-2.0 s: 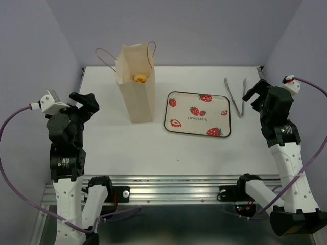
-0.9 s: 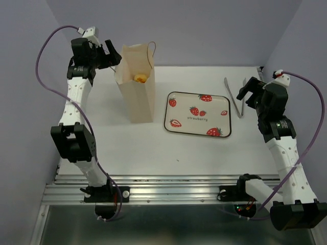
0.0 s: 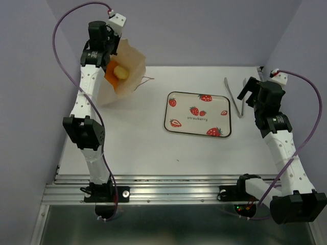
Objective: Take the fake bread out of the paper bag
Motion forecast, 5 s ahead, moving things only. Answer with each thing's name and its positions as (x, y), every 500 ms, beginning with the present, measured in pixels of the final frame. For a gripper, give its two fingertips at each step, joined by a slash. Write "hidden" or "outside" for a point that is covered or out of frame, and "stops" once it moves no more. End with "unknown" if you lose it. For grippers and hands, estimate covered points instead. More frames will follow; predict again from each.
paper bag: (120, 75) (125, 99) (128, 105) stops
metal tongs: (237, 97) (237, 97) (237, 97) (237, 97) (237, 97) (237, 97) (239, 96) (248, 86) (219, 102) (190, 118) (165, 130)
fake croissant: (121, 72) (138, 113) (140, 117) (131, 118) (131, 118) (133, 116) (133, 116) (133, 117) stops
long twisted bread loaf: (111, 75) hidden (128, 104) hidden hidden hidden hidden hidden hidden hidden hidden
robot's left gripper: (114, 43)/(114, 43) (148, 96)/(148, 96) (143, 82)/(143, 82) (143, 84)/(143, 84) (143, 85)/(143, 85) (144, 86)/(144, 86) (144, 85)/(144, 85) (143, 85)/(143, 85) (143, 85)/(143, 85) (144, 87)/(144, 87) (145, 87)/(145, 87)
robot's right gripper: (245, 90)/(263, 98) (240, 96)/(258, 103) (237, 103)/(253, 109) (234, 103)/(250, 104) (233, 97)/(248, 97) (231, 101)/(246, 100) (235, 100)/(243, 100) (246, 84)/(252, 85) (223, 93)/(228, 94) (188, 121)/(191, 117) (162, 135)/(167, 131)

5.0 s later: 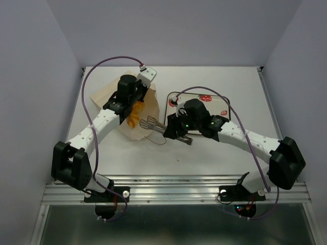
metal tongs: (165, 131) (157, 127) (152, 126) (151, 127) (161, 124) (185, 128) (200, 119) (192, 113) (189, 113) (188, 111) (185, 119)
fake croissant: (133, 119) (134, 120) (134, 120) (135, 120) (141, 116) (164, 113) (185, 103) (181, 104) stops
robot's right gripper: (163, 135)/(168, 132) (152, 126)/(159, 124) (146, 130)/(154, 128) (147, 129)/(151, 128) (154, 123)/(158, 122) (180, 133)/(183, 132) (198, 120)/(202, 120) (191, 114)/(195, 114) (185, 115)/(192, 114) (183, 110)/(193, 109) (185, 124)/(192, 120)

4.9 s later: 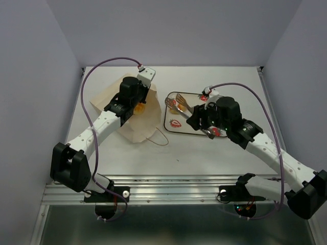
metal tongs: (189, 116) (169, 130) (161, 122) (157, 118) (154, 117) (154, 118) (155, 119) (170, 127) (195, 136) (196, 137) (193, 138)
round bread roll: (138, 108) (138, 108) (139, 108) (139, 108) (139, 107) (139, 108) (139, 109) (148, 110) (177, 114) (182, 118) (180, 121)
robot's left gripper: (145, 89)/(145, 89) (146, 89)/(146, 89) (146, 89)/(146, 89) (147, 90)/(147, 90) (147, 91)/(147, 91) (147, 91)/(147, 91) (149, 91)/(149, 91) (149, 90)/(149, 90) (149, 90)/(149, 90) (149, 90)/(149, 90) (149, 94)/(149, 94)
robot's right gripper: (185, 121)/(193, 117) (167, 142)/(172, 135) (156, 125)/(163, 118) (152, 123)/(160, 116) (152, 123)/(160, 117) (151, 122)/(156, 118) (154, 123)/(158, 120) (165, 127)/(169, 125) (195, 138)/(199, 137) (194, 140)/(198, 139) (189, 140)/(196, 139)

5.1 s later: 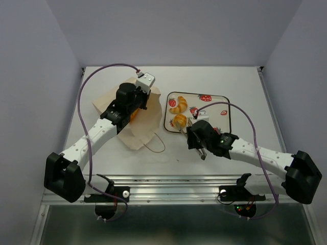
metal tongs: (192, 138) (194, 136) (177, 135) (158, 129) (152, 126) (148, 127) (146, 125) (152, 126) (164, 130) (179, 149) (199, 148)
long twisted bread loaf: (132, 111) (132, 111) (132, 110) (132, 110) (133, 111) (136, 112) (137, 112) (140, 112) (144, 114) (150, 132) (176, 124)
robot's right gripper: (188, 141)/(197, 139) (190, 137)/(199, 135) (174, 140)/(181, 136) (155, 132)/(162, 132) (146, 128)/(154, 130) (142, 126)/(150, 129) (140, 124)/(144, 126) (150, 125)/(153, 127) (160, 130)/(164, 131) (176, 154)/(179, 153) (195, 151)/(199, 151)

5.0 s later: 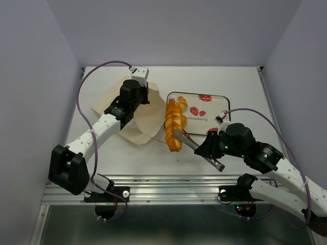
paper bag: (131, 110) (132, 109) (132, 109) (132, 109) (132, 109) (132, 109) (133, 109) (136, 110) (137, 110) stops
metal tongs: (198, 150) (212, 131) (208, 119) (208, 123) (208, 127) (209, 128) (215, 128) (210, 126) (192, 132) (179, 132) (170, 124)
long twisted bread loaf: (174, 126) (204, 101) (204, 93) (204, 101) (205, 107) (206, 110) stops
robot's left gripper: (148, 91)/(148, 91) (150, 90)/(150, 90) (150, 90)/(150, 90) (149, 89)/(149, 89) (150, 90)/(150, 90) (149, 90)/(149, 90) (150, 90)/(150, 90) (154, 93)/(154, 93) (155, 94)/(155, 94) (156, 95)/(156, 95) (157, 96)/(157, 96)
robot's right gripper: (194, 152)/(198, 152) (209, 130)/(214, 132) (204, 115)/(209, 117) (205, 123)/(209, 126) (204, 127)/(207, 131) (203, 126)/(209, 132) (211, 127)/(217, 134) (205, 126)/(212, 129) (190, 137)/(193, 133) (168, 135)/(173, 133) (160, 122)/(167, 123)

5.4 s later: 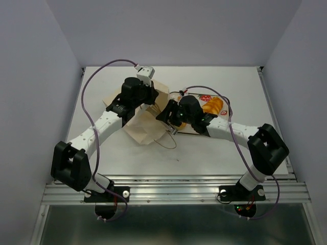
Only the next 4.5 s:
metal tongs: (162, 118) (158, 118) (155, 117) (151, 118) (149, 118) (145, 122) (142, 122) (142, 119) stops
robot's right gripper: (156, 118)/(163, 121) (152, 118)/(159, 120) (148, 116)/(156, 118) (144, 119)/(151, 120) (138, 121)/(145, 122) (136, 125)/(143, 126) (134, 125)/(141, 125) (135, 125)/(143, 125) (133, 126)/(139, 125) (135, 127)/(139, 126)

